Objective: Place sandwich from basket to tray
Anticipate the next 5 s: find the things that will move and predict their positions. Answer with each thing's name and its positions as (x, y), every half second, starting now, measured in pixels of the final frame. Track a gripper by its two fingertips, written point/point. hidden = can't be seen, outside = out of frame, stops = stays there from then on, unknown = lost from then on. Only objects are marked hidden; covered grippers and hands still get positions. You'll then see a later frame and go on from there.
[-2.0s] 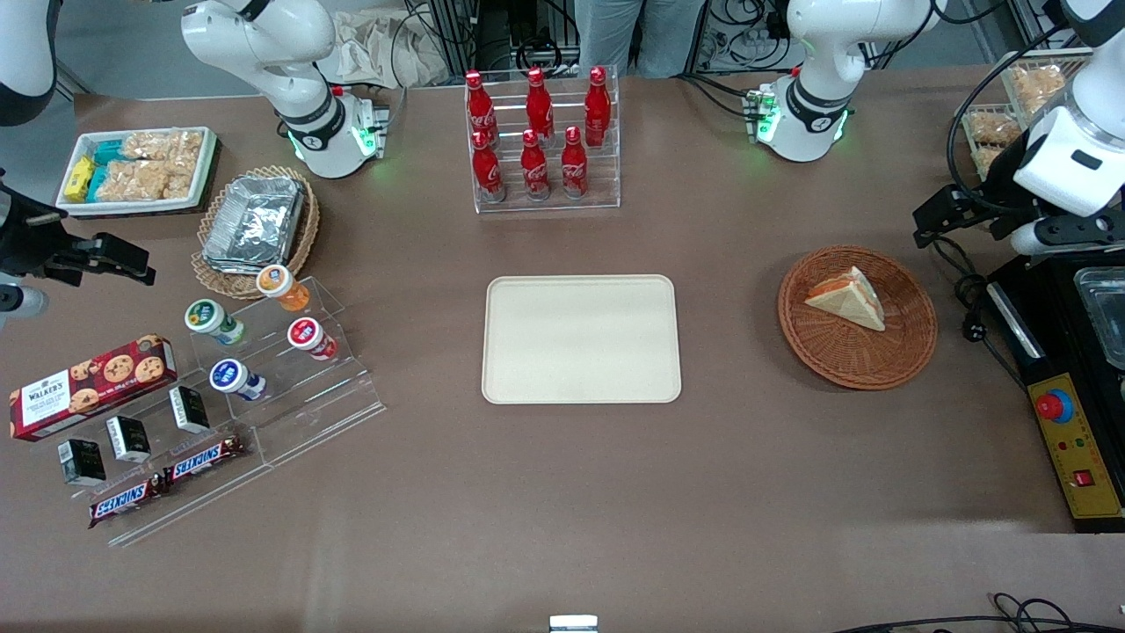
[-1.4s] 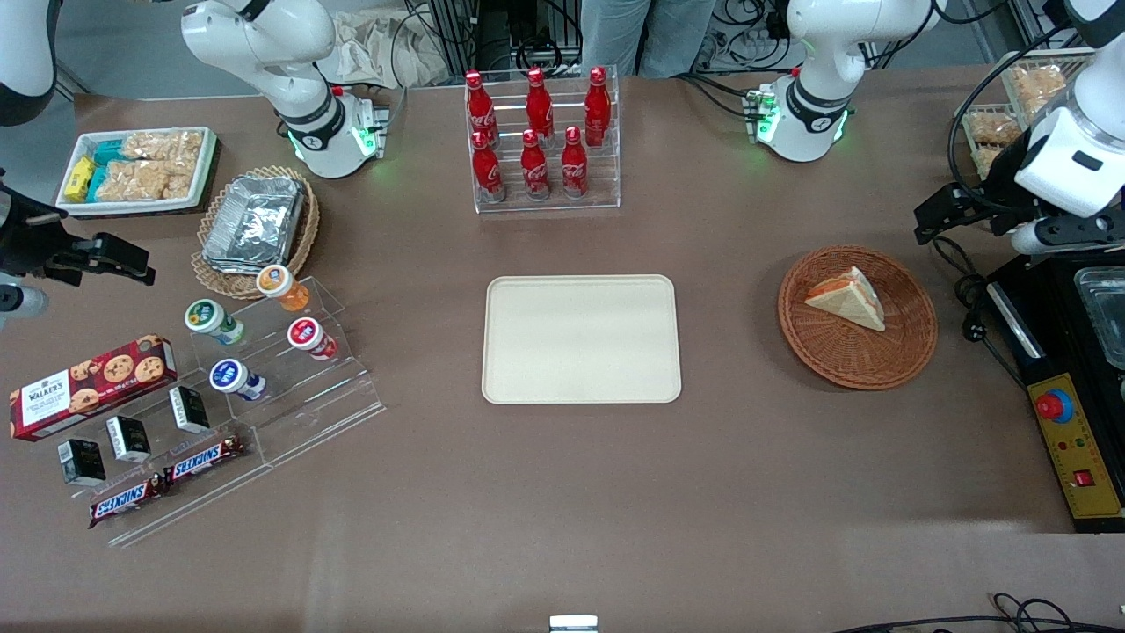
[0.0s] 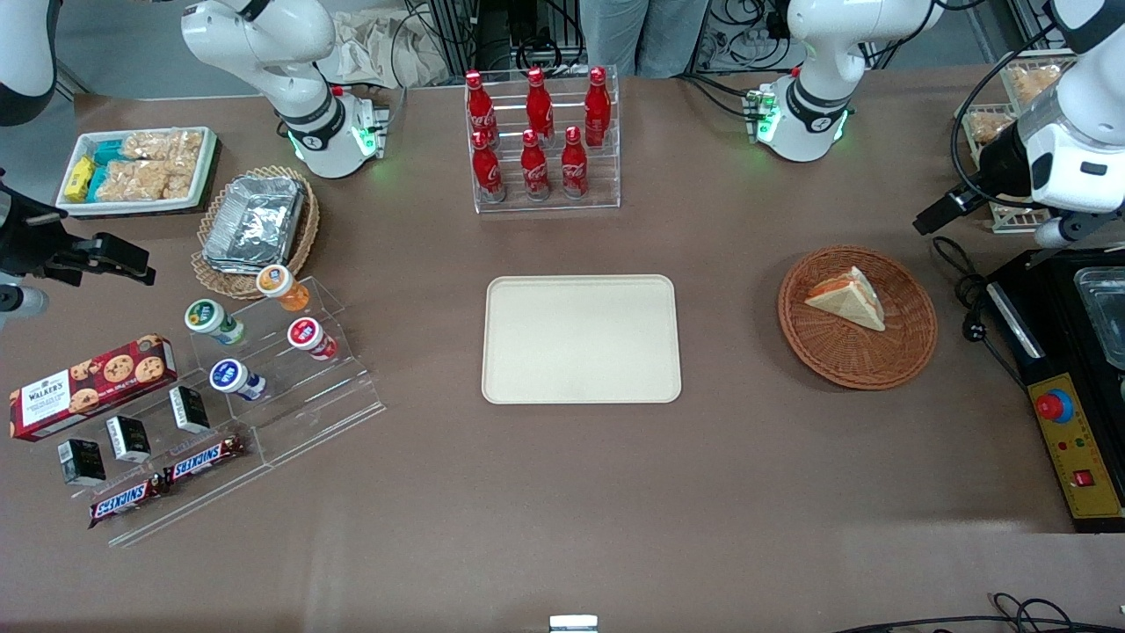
gripper: (921, 230)/(970, 197) (906, 221)/(947, 185) (898, 232)/(935, 195) (884, 255)/(915, 218) (863, 283)/(887, 245) (852, 292)/(875, 256) (846, 298)/(866, 263) (843, 305)/(862, 269) (840, 308)/(858, 274) (846, 303)/(854, 288) (858, 296)/(863, 287)

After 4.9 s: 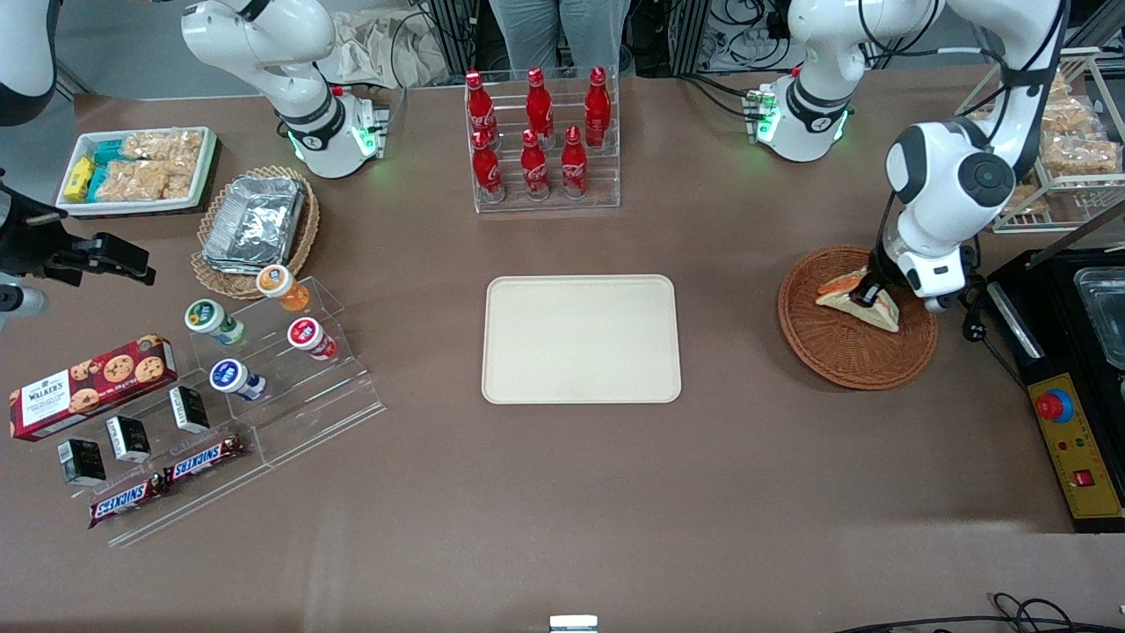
triangular sandwich: (861, 299) (868, 287) (827, 284) (784, 281) (741, 279) (698, 291) (684, 308) (675, 322) (663, 322) stops
gripper: (856, 299)/(860, 290) (862, 283)/(868, 274) (860, 266)/(870, 258) (797, 266)/(808, 260) (730, 259)/(742, 256) (685, 270)/(697, 269) (676, 287)/(688, 287) (668, 302)/(679, 303) (658, 303)/(669, 305) (656, 310)/(667, 311) (655, 314)/(665, 316)

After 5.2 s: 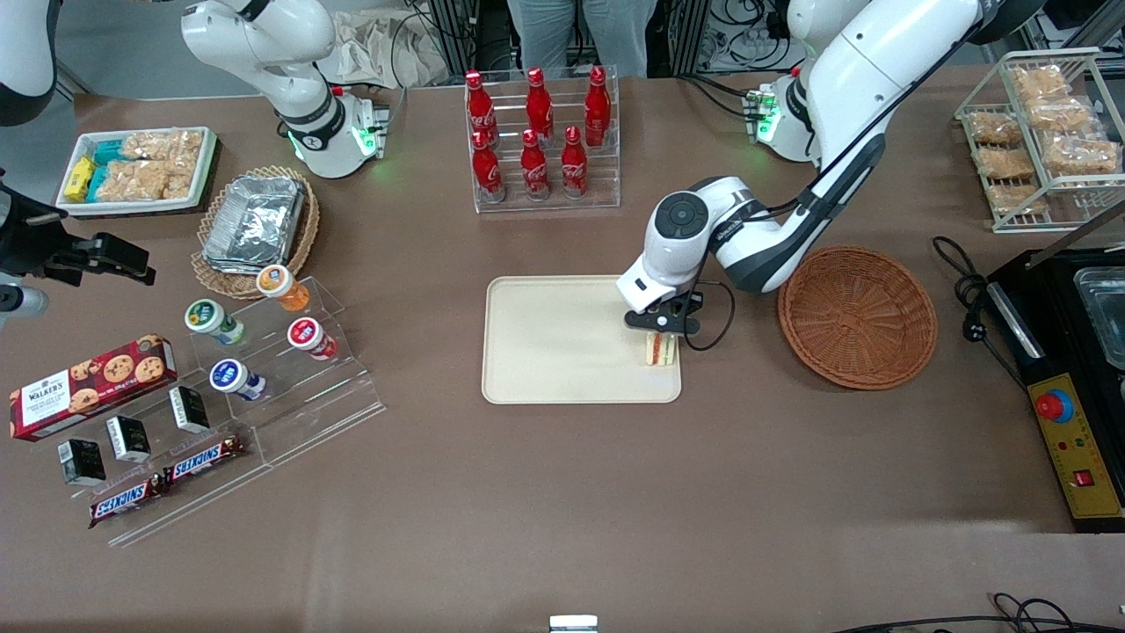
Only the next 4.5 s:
gripper: (654, 315)/(664, 316) (639, 315)/(670, 319) (631, 316)/(676, 321) (644, 334)/(692, 336) (669, 340)/(721, 334) (699, 341)/(755, 337) (708, 341)/(765, 336) (734, 342)/(793, 334) (811, 332)/(872, 323) (894, 264)/(960, 252)

